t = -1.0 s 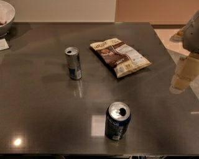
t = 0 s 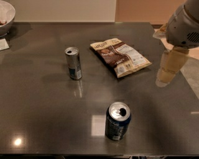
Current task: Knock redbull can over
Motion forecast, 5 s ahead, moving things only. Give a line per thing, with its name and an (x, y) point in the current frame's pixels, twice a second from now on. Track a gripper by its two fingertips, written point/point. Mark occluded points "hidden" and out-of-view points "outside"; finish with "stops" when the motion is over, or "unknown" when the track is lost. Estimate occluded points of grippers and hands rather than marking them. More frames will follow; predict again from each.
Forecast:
slim silver and blue Red Bull can: (73, 63) (73, 63) (73, 63) (73, 63) (73, 63) (73, 63) (73, 63) (74, 63) (74, 61) (78, 56) (86, 54)
robot gripper with tan fingers: (160, 84)/(155, 35) (140, 81)/(137, 36) (120, 78)/(119, 37) (101, 75)/(105, 38) (86, 71)/(94, 38) (78, 70)/(88, 40) (72, 71)/(83, 42) (69, 68)/(78, 47) (70, 63)/(75, 52) (73, 59)/(78, 48) (82, 58)/(85, 47)

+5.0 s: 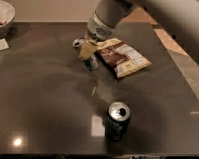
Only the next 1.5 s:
slim silver and blue Red Bull can: (86, 54) (94, 58) (97, 66) (98, 71)
robot gripper with tan fingers: (82, 58)/(85, 47) (92, 63)/(93, 52) (96, 71)/(95, 60) (97, 77)/(96, 65)

